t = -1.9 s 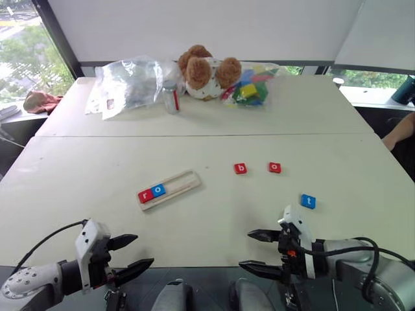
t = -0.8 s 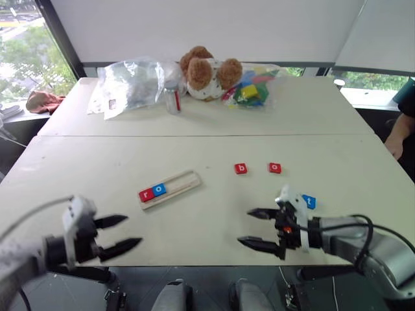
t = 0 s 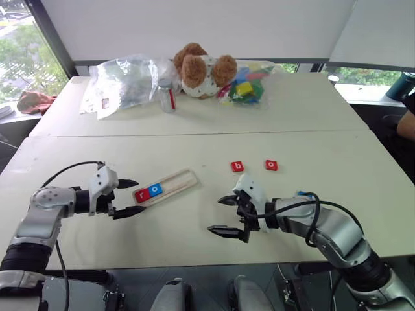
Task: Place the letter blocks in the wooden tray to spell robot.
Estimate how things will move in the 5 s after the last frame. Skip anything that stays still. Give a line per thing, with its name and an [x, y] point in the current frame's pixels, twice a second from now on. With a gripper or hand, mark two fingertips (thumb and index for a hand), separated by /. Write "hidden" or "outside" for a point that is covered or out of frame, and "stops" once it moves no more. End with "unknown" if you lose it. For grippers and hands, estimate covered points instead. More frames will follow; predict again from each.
wooden tray: [165, 189] [166, 189] [186, 193] [206, 195] [213, 199] stops
red letter r block: [142, 195] [143, 196] [161, 197] [181, 195] [188, 198] stops
blue letter o block: [155, 190] [156, 190] [174, 193] [194, 193] [202, 197] stops
red letter b block: [237, 167] [237, 167] [239, 167] [238, 167] [235, 167] [234, 167] [234, 167] [241, 173] [254, 185] [267, 197] [270, 200]
left gripper: [139, 183]/[147, 207] [143, 188]/[151, 212] [162, 188]/[166, 211] [182, 186]/[184, 210] [191, 189]/[191, 215] [166, 174]/[171, 201] [163, 170]/[172, 197] [170, 172]/[179, 200] [181, 176]/[187, 205] [192, 180]/[195, 210] [189, 182]/[192, 213]
right gripper: [217, 201]/[207, 228] [219, 205]/[208, 231] [246, 183]/[228, 201] [272, 167]/[248, 174] [267, 167]/[243, 173] [250, 165]/[227, 170] [242, 165]/[227, 166] [248, 170]/[234, 171] [262, 180]/[244, 181] [277, 189]/[255, 190] [280, 186]/[260, 189]

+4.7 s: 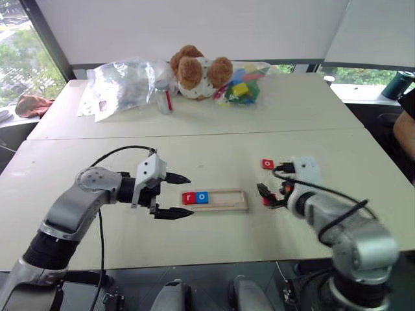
red letter b block: [270, 200] [270, 200] [270, 200] [264, 199] [233, 194] [220, 194] [219, 195] stops
left gripper: [191, 181]/[195, 213] [188, 182]/[191, 213] [184, 183]/[188, 213] [179, 184]/[183, 214] [169, 188]/[173, 218] [165, 188]/[170, 217] [167, 186]/[172, 215] [168, 184]/[174, 212] [170, 183]/[176, 212] [172, 183]/[178, 212] [185, 173]/[192, 203]
right gripper: [283, 183]/[257, 184] [277, 187]/[261, 193] [272, 191]/[265, 201] [262, 193]/[262, 207] [231, 187]/[231, 202] [217, 185]/[218, 203] [214, 184]/[217, 208] [212, 183]/[215, 212] [216, 175]/[216, 203] [221, 168]/[218, 195] [256, 157]/[240, 170]

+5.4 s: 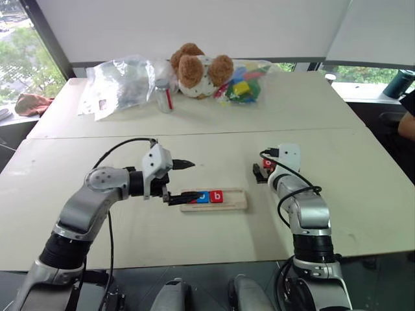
red letter o block: [268, 163] [265, 164] [273, 201] [270, 202] [270, 203] [270, 203] [260, 202] [243, 198] [233, 195] [234, 193] [230, 196]
left gripper: [195, 165]/[203, 194] [195, 166]/[204, 195] [207, 189]/[211, 223] [207, 189]/[211, 222] [204, 186]/[204, 220] [202, 187]/[203, 221] [195, 189]/[197, 222] [184, 190]/[187, 222] [178, 190]/[182, 220] [180, 186]/[184, 217] [180, 185]/[186, 216]
right gripper: [278, 162]/[254, 165] [272, 165]/[258, 167] [280, 201]/[267, 202] [283, 196]/[261, 195] [277, 190]/[265, 211] [272, 194]/[264, 214] [259, 195]/[255, 208] [241, 191]/[239, 205] [230, 187]/[230, 202] [231, 186]/[232, 201] [227, 187]/[228, 204]

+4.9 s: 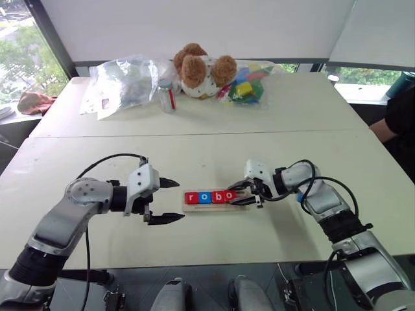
blue letter t block: [305, 198] hidden [305, 198] [305, 198] [305, 198] [305, 198] [303, 197] [301, 196] [283, 198] [273, 201] [273, 201]
left gripper: [180, 185]/[185, 216] [180, 185]/[186, 215] [181, 183]/[187, 213] [182, 181]/[188, 211] [184, 181]/[190, 211] [189, 179]/[195, 210] [218, 180]/[223, 213] [223, 183]/[229, 217] [215, 186]/[219, 220] [206, 185]/[209, 218] [191, 181]/[195, 212]
right gripper: [228, 189]/[228, 203] [224, 183]/[227, 207] [224, 181]/[228, 209] [226, 179]/[228, 206] [226, 177]/[227, 204] [253, 151]/[242, 174] [301, 183]/[284, 190] [306, 193]/[291, 193] [289, 195]/[275, 195] [283, 190]/[262, 193] [283, 171]/[260, 181]

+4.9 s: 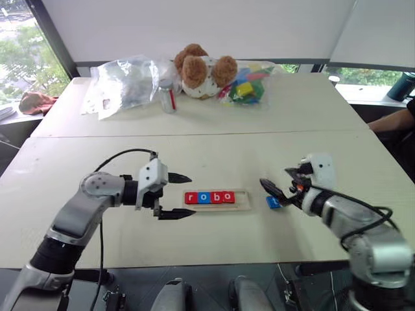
blue letter t block: [274, 201] [270, 198] [265, 194] [256, 191] [245, 192] [241, 195] [239, 198] [239, 201] [239, 200] [239, 202] [238, 205]
left gripper: [193, 181]/[196, 212] [187, 181]/[191, 211] [181, 180]/[186, 211] [176, 179]/[182, 209] [174, 178]/[180, 207] [176, 179]/[182, 208] [178, 179]/[185, 208] [181, 178]/[187, 207] stops
right gripper: [285, 170]/[260, 179] [275, 176]/[262, 187] [266, 182]/[263, 194] [255, 185]/[258, 198] [245, 185]/[248, 199] [240, 188]/[243, 202] [237, 186]/[239, 206] [235, 175]/[237, 204] [241, 166]/[240, 193] [242, 166]/[239, 193] [239, 170]/[237, 197]
human hand: outside outside outside [399, 134]/[391, 135] [398, 136]/[391, 137] outside outside [397, 133]/[393, 135] [387, 142]/[387, 147] [387, 135]/[383, 138] [392, 128]/[385, 130]

